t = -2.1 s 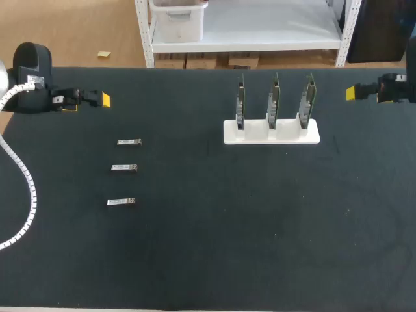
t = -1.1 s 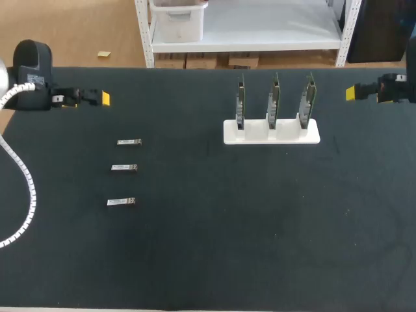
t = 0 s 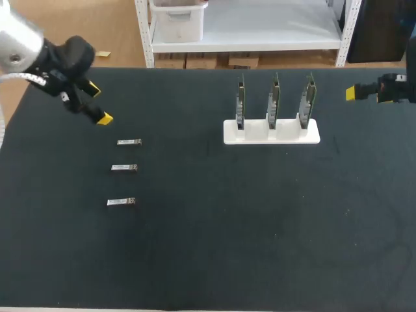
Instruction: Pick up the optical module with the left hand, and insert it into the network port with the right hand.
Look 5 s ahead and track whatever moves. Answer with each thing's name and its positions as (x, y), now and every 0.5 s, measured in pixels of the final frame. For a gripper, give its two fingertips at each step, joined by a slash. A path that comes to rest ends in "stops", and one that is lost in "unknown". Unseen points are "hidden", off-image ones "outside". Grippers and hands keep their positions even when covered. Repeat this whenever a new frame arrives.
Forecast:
silver optical module: (129, 142) (129, 142) (129, 142) (129, 142) (129, 142) (129, 141) (129, 137) (128, 96) (134, 52) (166, 37) (197, 33)
robot's left gripper: (97, 95)/(108, 120) (112, 112)/(111, 140) (118, 124)/(116, 149) (121, 129)/(120, 154) (120, 131)/(120, 156) (120, 141)/(120, 147) (120, 141)/(120, 144) (119, 104)/(120, 107) (122, 55)/(123, 58) (157, 42)/(159, 45) (195, 40)/(195, 43)

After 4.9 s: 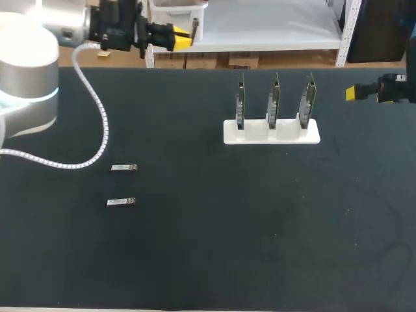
silver optical module: (194, 32) (210, 38) (226, 44) (242, 50) (242, 57) (242, 64) stops
robot's left gripper: (188, 39)/(188, 42) (215, 45)/(215, 48) (235, 54)/(235, 57) (239, 58)/(239, 61) (239, 66)/(239, 68) (239, 72)/(239, 74) stops
robot's right gripper: (349, 98)/(378, 100) (349, 98)/(378, 100) (349, 98)/(378, 100) (349, 98)/(378, 100) (349, 98)/(378, 100) (349, 98)/(378, 100) (349, 98)/(378, 100) (348, 94)/(377, 94) (325, 67)/(349, 55) (290, 65)/(303, 43) (272, 68)/(274, 48)

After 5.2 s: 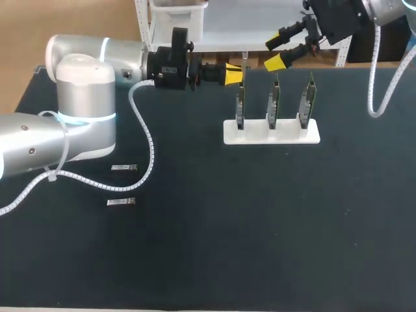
silver optical module: (244, 66) (244, 66) (244, 66) (244, 66) (244, 66) (244, 66) (246, 65) (248, 64) (250, 65) stops
robot's left gripper: (241, 74)/(241, 76) (241, 74)/(241, 76) (241, 74)/(241, 76) (241, 74)/(241, 76) (241, 74)/(241, 76) (241, 74)/(241, 76) (241, 74)/(241, 76) (240, 69)/(241, 84) (227, 72)/(230, 96) (227, 77)/(229, 101) (227, 80)/(228, 104)
robot's right gripper: (267, 67)/(267, 48) (257, 66)/(261, 47) (252, 67)/(253, 48) (244, 70)/(244, 52) (242, 69)/(241, 52) (242, 64)/(242, 57) (243, 63)/(243, 60) (246, 62)/(246, 60) (249, 63)/(249, 60) (251, 64)/(251, 61) (252, 65)/(252, 62)

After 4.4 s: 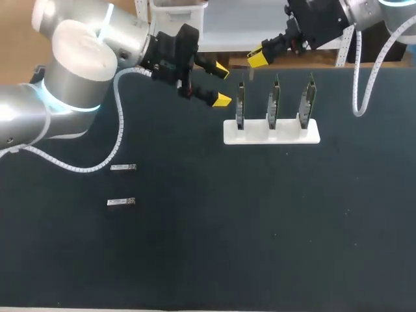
silver optical module: (252, 66) (253, 67) (254, 68) (254, 68) (254, 68) (253, 68) (245, 68) (243, 70) (241, 72) stops
robot's left gripper: (226, 76)/(228, 101) (227, 80)/(228, 104) (229, 86)/(228, 109) (230, 88)/(229, 111) stops
robot's right gripper: (251, 63)/(251, 61) (252, 65)/(252, 62) (253, 65)/(253, 62) (254, 65)/(254, 62) (255, 64)/(255, 61) (253, 65)/(253, 62) (243, 65)/(242, 62) (242, 67)/(242, 64) (240, 70)/(240, 66) (239, 66)/(239, 63) (241, 70)/(240, 66)

